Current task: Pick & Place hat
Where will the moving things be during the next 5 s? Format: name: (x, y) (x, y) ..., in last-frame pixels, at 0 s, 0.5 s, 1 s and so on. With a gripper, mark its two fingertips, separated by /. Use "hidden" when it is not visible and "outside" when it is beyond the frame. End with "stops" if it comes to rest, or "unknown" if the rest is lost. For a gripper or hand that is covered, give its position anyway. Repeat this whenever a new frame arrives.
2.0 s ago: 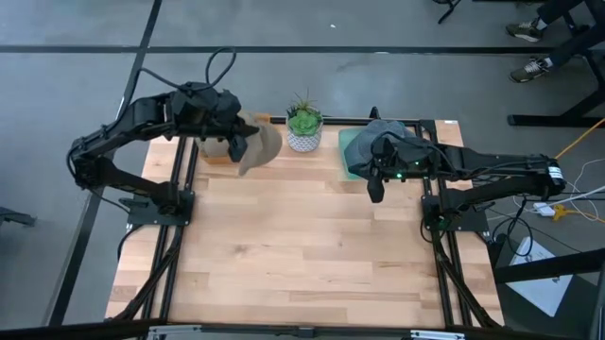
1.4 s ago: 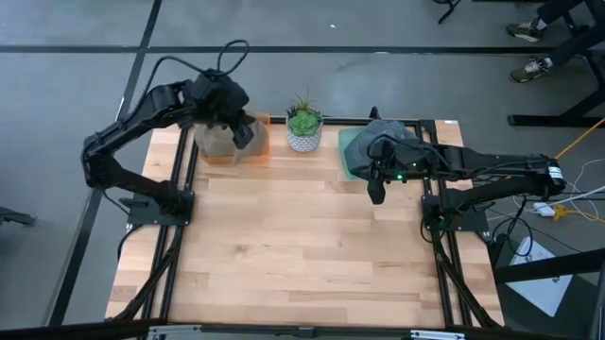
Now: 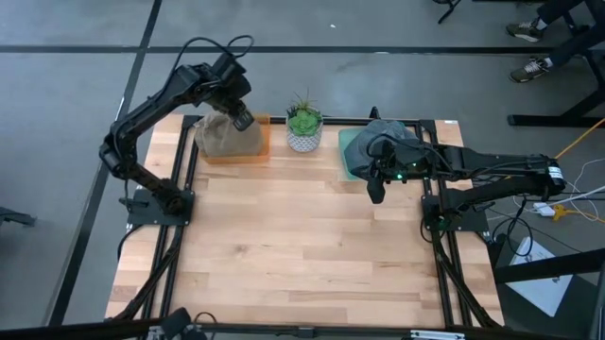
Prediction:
robot's left gripper: (242, 111)/(243, 112) (244, 115)/(245, 116) (236, 113)/(237, 114) (242, 112)/(243, 112) (236, 117)/(237, 117) (224, 123)/(230, 126) (225, 112)/(236, 118) (237, 120)/(240, 123) (217, 130)/(217, 130) (212, 138)/(212, 138) (219, 129)/(220, 130)

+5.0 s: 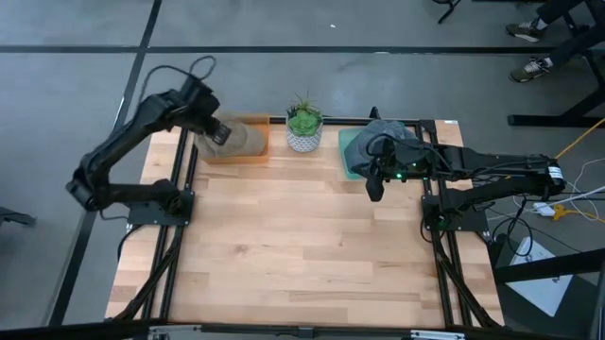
robot's left gripper: (219, 129)/(220, 130) (242, 120)/(243, 121) (263, 142)/(263, 143) (270, 148)/(271, 150) (270, 149)/(271, 150) (271, 151)/(271, 153) (270, 175)/(270, 177) (273, 195)/(273, 196) (259, 197)/(259, 198) (249, 197)/(248, 198) (244, 197)/(244, 198)
robot's right gripper: (352, 169)/(352, 169) (352, 170)/(352, 169) (355, 195)/(355, 195) (361, 201)/(361, 201) (371, 203)/(371, 202) (373, 211)/(373, 211) stops

